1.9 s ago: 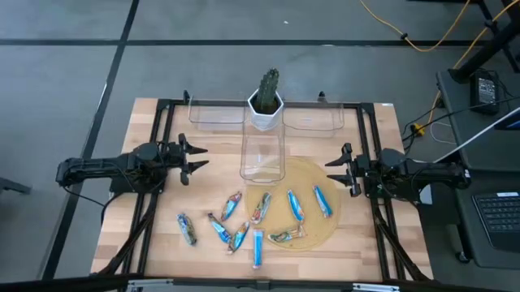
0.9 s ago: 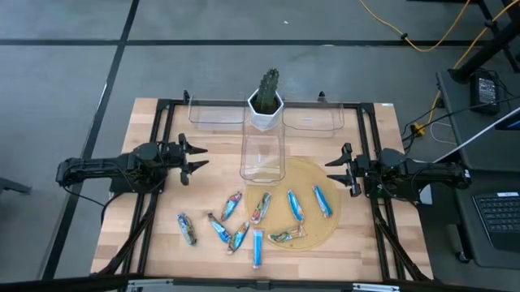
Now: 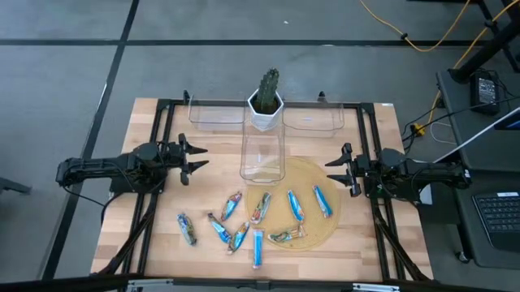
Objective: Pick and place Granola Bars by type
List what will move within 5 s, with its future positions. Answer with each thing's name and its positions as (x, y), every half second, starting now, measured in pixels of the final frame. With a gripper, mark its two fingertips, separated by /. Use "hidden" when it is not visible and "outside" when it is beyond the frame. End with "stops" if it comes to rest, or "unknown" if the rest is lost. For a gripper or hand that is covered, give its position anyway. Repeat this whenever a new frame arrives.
robot's right gripper: (327, 176)/(325, 165) (327, 175)/(325, 165) (327, 176)/(325, 165) (327, 176)/(325, 165) (327, 175)/(326, 164) (327, 175)/(326, 165) (327, 175)/(325, 166) (331, 171)/(328, 162) (334, 169)/(330, 159) (314, 184)/(315, 174) (310, 190)/(312, 181)

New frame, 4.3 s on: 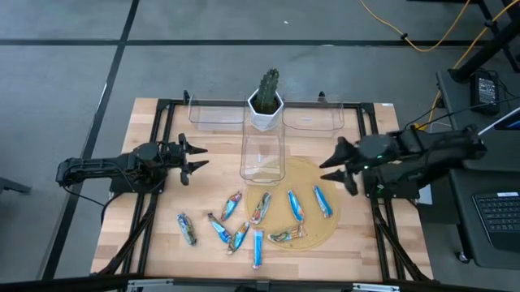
blue granola bar: (323, 201) (323, 201) (323, 201) (323, 201) (323, 201) (323, 201) (323, 201) (323, 201) (324, 201) (323, 194) (322, 177)
robot's right gripper: (320, 178)/(320, 168) (312, 188)/(315, 178) (311, 187)/(315, 178) (328, 187)/(334, 180) (315, 194)/(326, 181) (313, 195)/(325, 182) (315, 194)/(326, 183) (315, 192)/(322, 186) (318, 193)/(319, 192) (311, 178)/(311, 178) (313, 171)/(313, 171)

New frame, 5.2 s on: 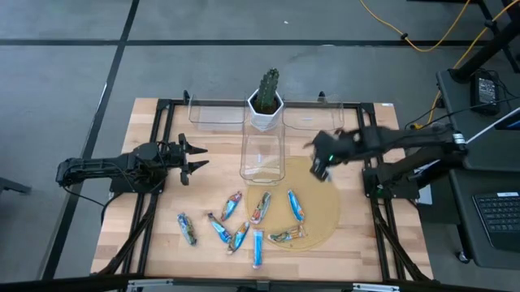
blue granola bar: (323, 169) (323, 114) (320, 97) (315, 99) (313, 104) (313, 110) (311, 112) (300, 114) stops
robot's right gripper: (316, 155)/(316, 154) (319, 103)/(319, 103) (317, 81)/(317, 81) (312, 88)/(312, 87) (311, 95)/(311, 95) (312, 103)/(312, 103) (311, 103)/(312, 102) (310, 103)/(312, 101) (311, 103)/(313, 101) (314, 105)/(316, 103) (316, 138)/(318, 135)

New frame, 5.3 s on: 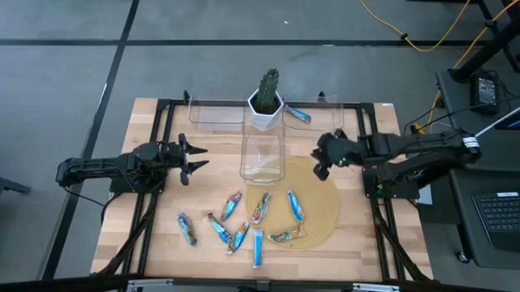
robot's right gripper: (311, 155)/(312, 152) (299, 177)/(300, 174) (296, 197)/(296, 193) (292, 196)/(292, 193) (291, 193)/(291, 189) (294, 208)/(294, 205) (295, 212)/(295, 206) (295, 217)/(297, 208) (293, 213)/(297, 203) (288, 206)/(293, 197) (288, 199)/(296, 187)

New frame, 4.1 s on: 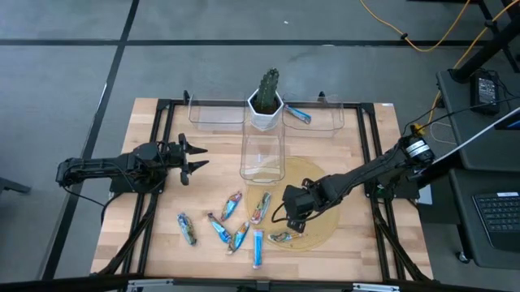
blue granola bar: hidden hidden hidden (296, 205) (296, 206) (296, 206) (300, 208) (305, 211) hidden (304, 201) (292, 200)
robot's right gripper: (290, 214)/(294, 204) (287, 203)/(292, 194) (290, 198)/(298, 186) (288, 199)/(296, 187) (288, 199)/(296, 188) (288, 199)/(293, 191) (292, 201)/(293, 199) (299, 201)/(299, 200) (302, 192)/(302, 192) (298, 191)/(298, 191) (280, 198)/(280, 197)

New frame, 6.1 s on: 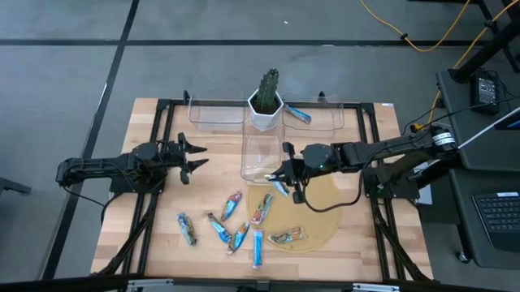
blue granola bar: (277, 186) (278, 185) (277, 183) (274, 173) (269, 163) (262, 152) (250, 155) (249, 154) (248, 152) (244, 148) (237, 144)
robot's left gripper: (208, 150)/(209, 160) (207, 147)/(208, 156) (207, 149)/(208, 158) (212, 159)/(211, 170) (228, 157)/(225, 175) (249, 150)/(248, 170) (261, 151)/(259, 172) (260, 147)/(259, 167) (260, 153)/(260, 156) (259, 154)/(259, 155) (245, 142)/(245, 144)
robot's right gripper: (268, 180)/(268, 178) (268, 180)/(268, 178) (268, 179)/(267, 178) (265, 167)/(265, 166) (260, 156)/(260, 155) (256, 144)/(256, 143) (240, 148)/(240, 147) (239, 147)/(239, 145) (239, 147)/(239, 145) (248, 139)/(248, 131) (277, 161)/(277, 152)

